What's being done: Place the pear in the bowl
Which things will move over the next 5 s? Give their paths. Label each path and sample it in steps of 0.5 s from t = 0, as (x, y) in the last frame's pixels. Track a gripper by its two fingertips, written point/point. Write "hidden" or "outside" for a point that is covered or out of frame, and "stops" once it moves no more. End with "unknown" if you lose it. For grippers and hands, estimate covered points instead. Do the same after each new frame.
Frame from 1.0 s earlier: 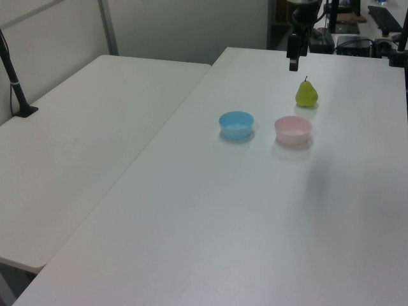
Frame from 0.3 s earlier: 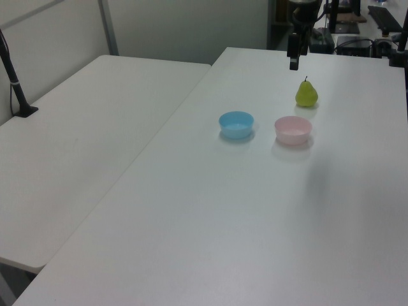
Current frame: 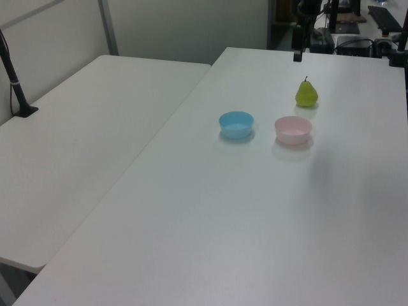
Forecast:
green pear: (307, 94) (307, 94) (307, 94) (307, 94) (306, 94) (305, 91) (303, 83) (297, 88) (295, 105) (294, 121) (291, 124)
gripper: (305, 48)/(298, 61) (318, 35)/(312, 46) (312, 48)/(306, 59) (312, 70)/(308, 82) (306, 89)/(303, 101) (306, 92)/(304, 101) (307, 80)/(305, 90) (296, 84)/(290, 94) (295, 105)/(290, 117) (294, 116)/(289, 128) (294, 115)/(287, 130)

